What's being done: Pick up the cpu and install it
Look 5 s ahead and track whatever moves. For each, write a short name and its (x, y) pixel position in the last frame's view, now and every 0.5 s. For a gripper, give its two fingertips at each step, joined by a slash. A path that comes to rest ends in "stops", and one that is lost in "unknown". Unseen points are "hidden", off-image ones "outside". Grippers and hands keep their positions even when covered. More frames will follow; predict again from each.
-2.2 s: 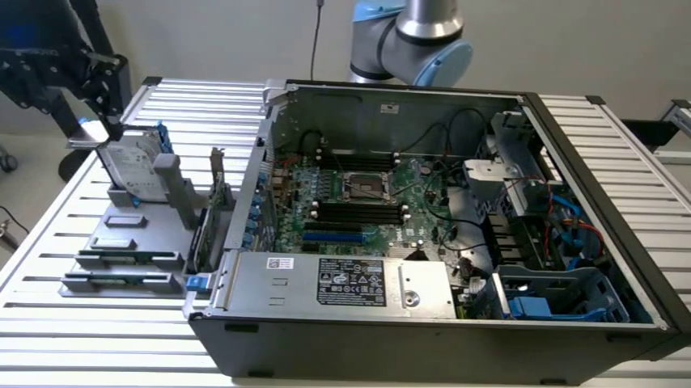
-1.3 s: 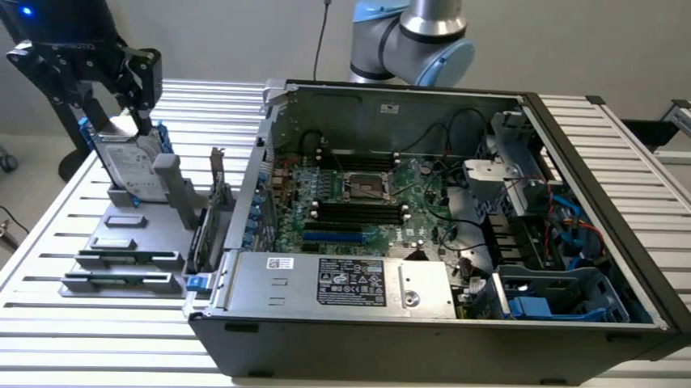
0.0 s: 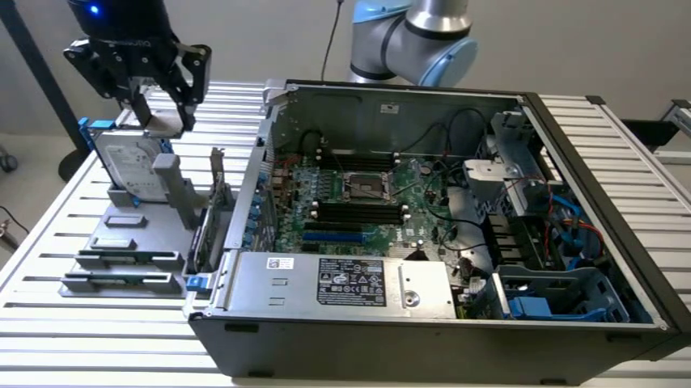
square silver CPU: (163, 126) (182, 124) (199, 122) (216, 120) (234, 118) (252, 116) (270, 115) (288, 113) (303, 112) (316, 112) (328, 112)
gripper: (192, 127)/(155, 126) (209, 126)/(172, 124) (226, 124)/(189, 122) (242, 123)/(206, 121) (259, 121)/(223, 119) (276, 120)/(240, 118) (294, 119)/(258, 117) (310, 117)/(275, 115) (324, 116)/(290, 114) (335, 116)/(303, 114) (345, 116)/(314, 115)

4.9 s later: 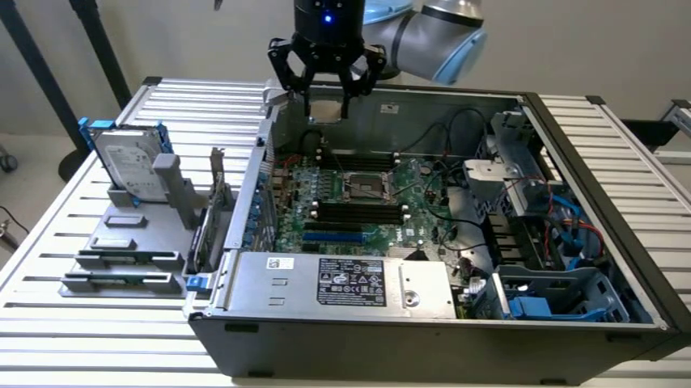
square silver CPU: (326, 112) (337, 113) (349, 114) (359, 117) (367, 121) (369, 125) stops
gripper: (343, 116)/(311, 115) (353, 117)/(323, 115) (365, 118)/(335, 116) (374, 121)/(345, 119) (382, 126)/(354, 124) (385, 130)/(356, 129) stops

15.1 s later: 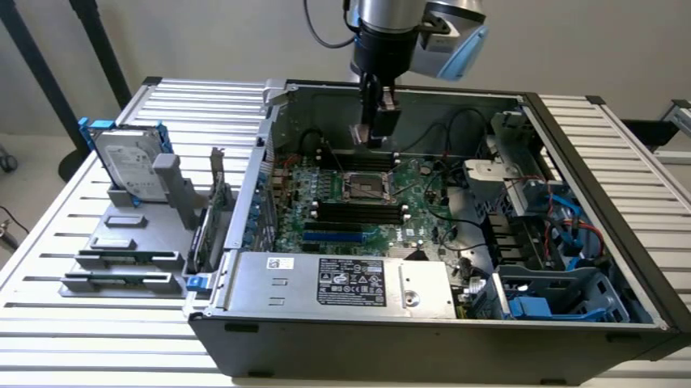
square silver CPU: (366, 135) (367, 135) (367, 135) (368, 136) (369, 139) (369, 143) (368, 148) (368, 152) (367, 156) (367, 161) (366, 165)
gripper: (374, 148)/(368, 129) (373, 148)/(370, 129) (372, 149)/(371, 130) (372, 150)/(373, 131) (374, 153)/(375, 134) (373, 157)/(374, 138) (373, 161)/(373, 142) (372, 166)/(372, 147) (371, 170)/(371, 151) (371, 174)/(370, 155) (370, 178)/(369, 159)

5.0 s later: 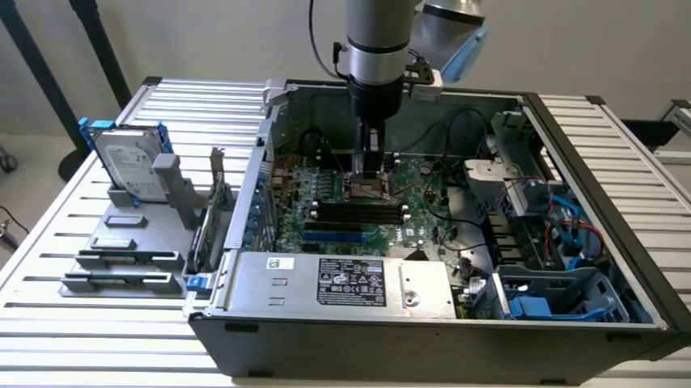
square silver CPU: (366, 165) (366, 169) (366, 173) (366, 176) (366, 179) stops
gripper: (370, 178)/(369, 159) (369, 183)/(368, 164) (369, 186)/(368, 167) (368, 190)/(367, 171) (368, 193)/(367, 174) stops

